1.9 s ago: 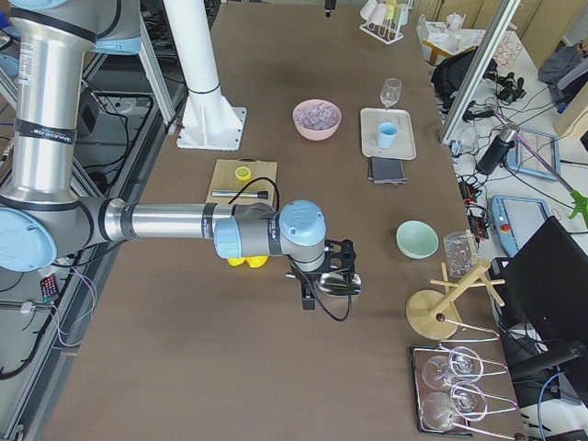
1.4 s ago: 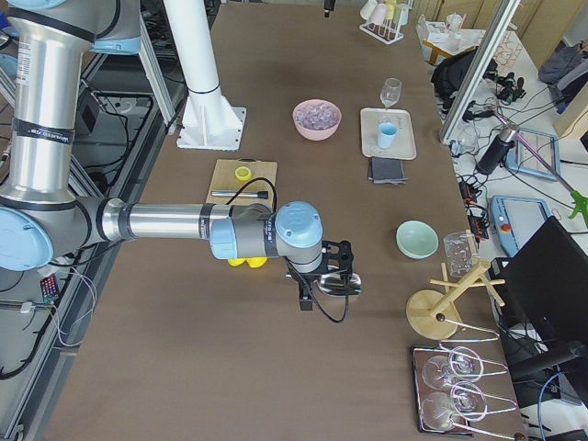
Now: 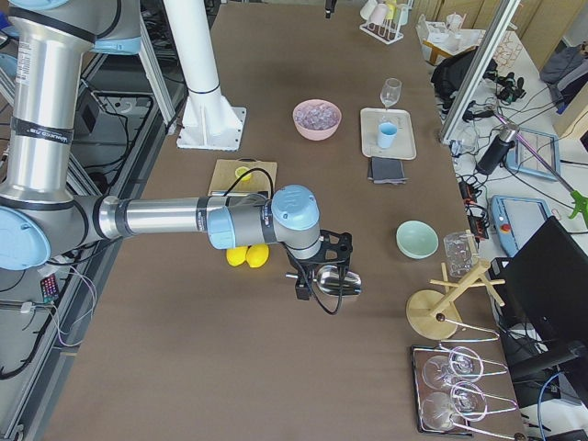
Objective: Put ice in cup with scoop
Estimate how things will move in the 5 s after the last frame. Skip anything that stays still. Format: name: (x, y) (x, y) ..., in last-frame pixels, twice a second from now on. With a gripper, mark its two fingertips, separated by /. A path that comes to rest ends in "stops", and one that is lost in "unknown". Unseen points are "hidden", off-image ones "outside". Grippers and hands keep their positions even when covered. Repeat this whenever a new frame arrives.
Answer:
metal scoop: (332, 280) (332, 280) (332, 280) (332, 280) (332, 280) (331, 279) (329, 276) (327, 274) (326, 259) (329, 228) (331, 196)
robot's left gripper: (332, 15)/(328, 20) (333, 21)/(329, 26) (330, 39)/(322, 45) (325, 50)/(315, 55) (328, 66)/(314, 70) (325, 80)/(308, 83) (320, 91)/(301, 93) (320, 99)/(302, 102) (324, 106)/(306, 109) stops
robot's right gripper: (313, 261)/(308, 293) (314, 251)/(308, 280) (315, 255)/(308, 282) (309, 260)/(304, 286) (306, 260)/(300, 285) (299, 267)/(295, 288) (299, 268)/(296, 287) (299, 274)/(298, 281) (289, 261)/(289, 266) (292, 237)/(294, 242) (306, 202)/(310, 207)

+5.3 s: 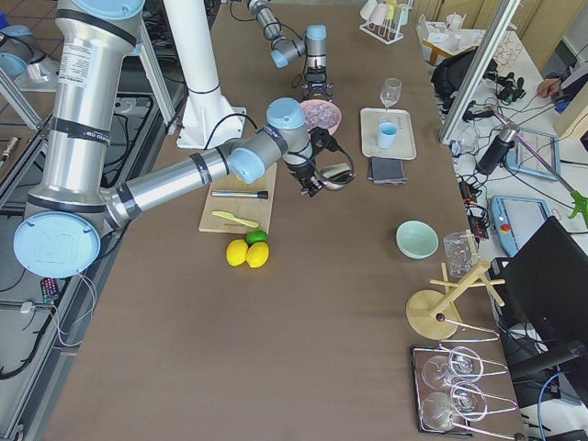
metal scoop: (333, 177) (325, 159) (318, 141) (314, 130) (310, 118) (310, 112) (311, 108) (314, 112) (316, 115) stops
robot's left gripper: (328, 109)/(309, 109) (330, 107)/(311, 108) (333, 104)/(314, 105) (337, 99)/(318, 99) (330, 105)/(311, 105) (327, 108)/(308, 108) stops
robot's right gripper: (308, 191)/(313, 195) (313, 165)/(318, 168) (307, 150)/(312, 151) (301, 134)/(307, 134) (301, 120)/(307, 121) (306, 108)/(312, 108) (305, 105)/(310, 105) (309, 106)/(314, 106) (314, 112)/(319, 112) (312, 116)/(318, 116) (312, 120)/(317, 120)

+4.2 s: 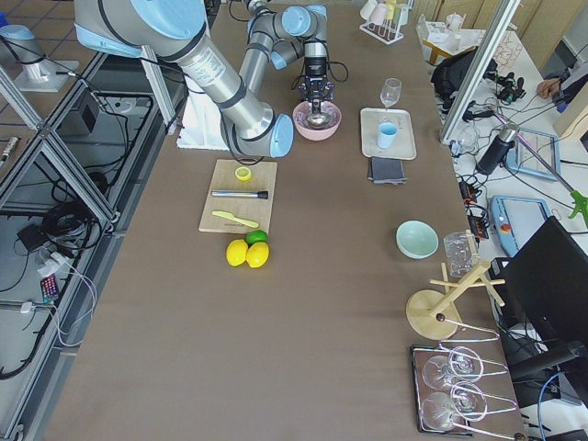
metal scoop: (317, 117) (317, 117) (316, 117) (316, 117) (317, 117) (318, 118) (318, 120) (319, 122) (321, 123) (323, 123) (333, 124)
robot's right gripper: (313, 114)/(319, 114) (312, 117)/(317, 117) (312, 124)/(317, 123) (312, 131)/(317, 130) (312, 134)/(317, 133) (312, 135)/(316, 134) (312, 134)/(317, 134) (314, 140)/(319, 140) stops

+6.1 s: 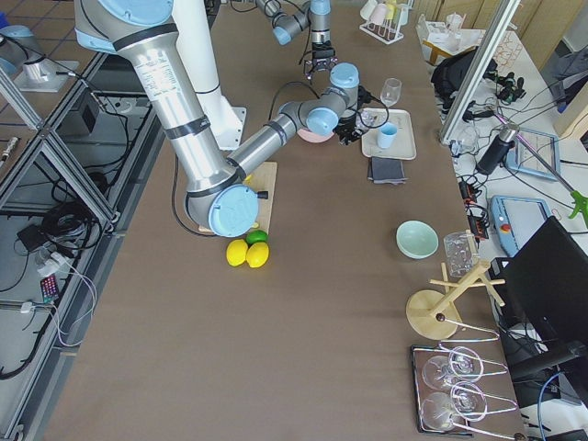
metal scoop: (361, 126) (375, 129) (379, 131) (381, 131) (379, 131) (378, 131) (378, 130) (377, 133) (370, 147) (363, 162) (352, 189)
robot's left gripper: (332, 83)/(313, 85) (333, 67)/(316, 70) (344, 35)/(332, 41) (347, 9)/(340, 16) outside/(332, 3) stops
robot's right gripper: (342, 141)/(347, 143) (353, 145)/(358, 148) (359, 144)/(363, 147) (361, 142)/(365, 144) (359, 140)/(363, 143) (360, 137)/(364, 140) (360, 137)/(364, 139) (363, 134)/(367, 136) (362, 133)/(367, 135) (349, 151)/(353, 155) (318, 189)/(319, 194)

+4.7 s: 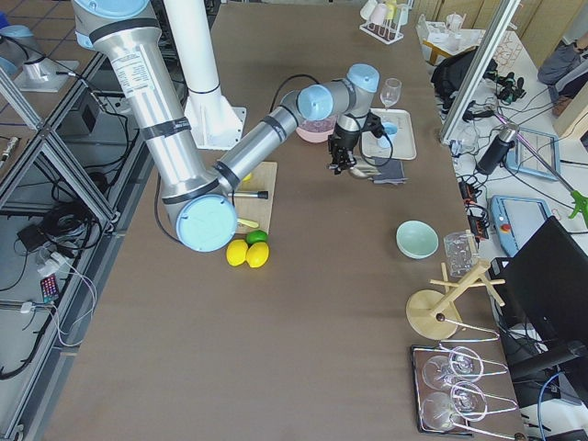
metal scoop: (359, 169) (345, 209) (331, 249) (322, 274) (316, 288) stops
robot's right gripper: (334, 169)/(337, 173) (304, 212)/(304, 217) (293, 247)/(293, 253) (287, 276)/(287, 282) (285, 280)/(285, 290) (286, 269)/(284, 296) (290, 262)/(289, 291) (287, 271)/(290, 302) (281, 281)/(284, 314) (279, 285)/(284, 318) (277, 289)/(280, 323)

